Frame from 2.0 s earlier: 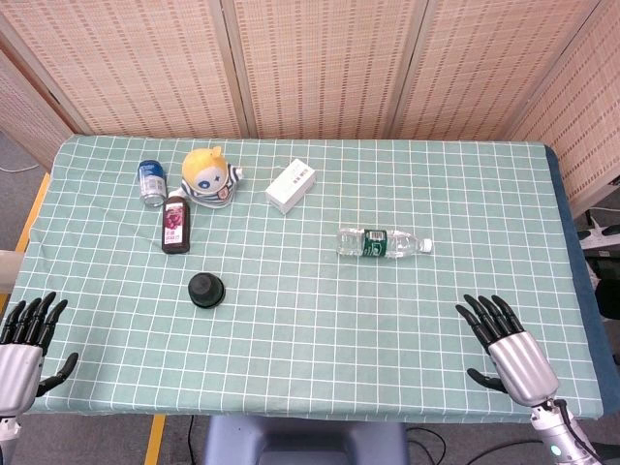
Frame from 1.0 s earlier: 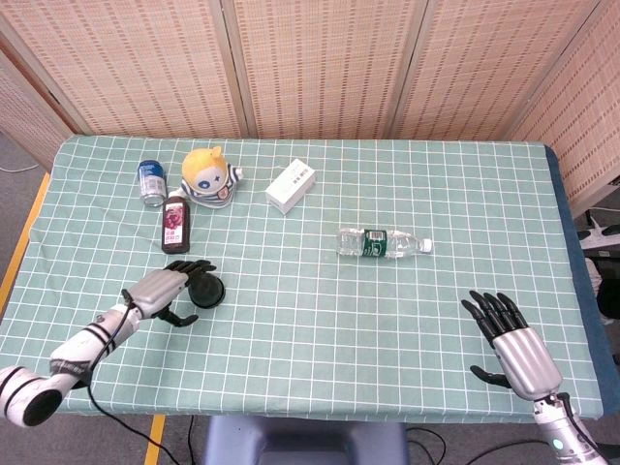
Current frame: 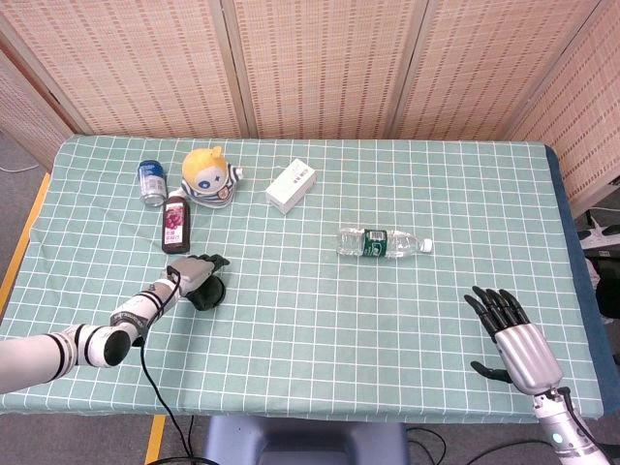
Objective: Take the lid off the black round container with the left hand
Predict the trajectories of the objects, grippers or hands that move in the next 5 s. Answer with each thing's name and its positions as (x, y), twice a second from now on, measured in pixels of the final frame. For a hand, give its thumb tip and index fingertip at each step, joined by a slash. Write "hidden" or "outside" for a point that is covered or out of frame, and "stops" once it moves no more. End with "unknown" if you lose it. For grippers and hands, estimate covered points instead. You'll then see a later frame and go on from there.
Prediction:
black dome-shaped lid: (205, 289) (205, 289) (205, 289) (204, 291) (209, 282) (195, 238) (185, 226) (191, 272) (167, 261) hidden (173, 266)
black round container base with dice: (207, 292) (207, 292) (207, 292) (206, 293) (213, 284) (209, 238) (203, 227) (203, 276) (172, 263) hidden (178, 268)
left robot hand: (201, 308)/(229, 263) (198, 309)/(220, 265) (197, 309)/(215, 272) (194, 310)/(213, 274) (202, 301)/(219, 264) (198, 258)/(197, 219) (191, 248)/(183, 206) (192, 292)/(201, 254) (160, 279)/(180, 243) (105, 264)/(109, 231) (170, 285)/(178, 245)

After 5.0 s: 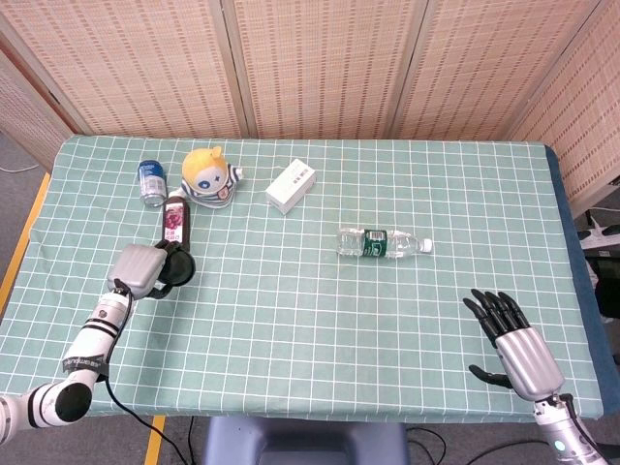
black dome-shaped lid: (173, 266) (195, 305) (198, 304) (195, 301) (193, 300) (193, 300) (193, 300) (193, 300) (196, 294) (171, 286) (151, 288)
black round container base with dice: (178, 268) (201, 308) (202, 307) (198, 303) (196, 301) (196, 301) (196, 301) (196, 301) (199, 296) (202, 289) (202, 288)
left robot hand: (170, 285)/(178, 245) (189, 323)/(207, 287) (189, 321)/(210, 286) (186, 318)/(208, 280) (184, 318)/(208, 274) (185, 317)/(208, 273) (184, 316)/(206, 272) (183, 315)/(202, 279) (187, 309)/(202, 274) (164, 301)/(176, 265) (143, 302)/(153, 267)

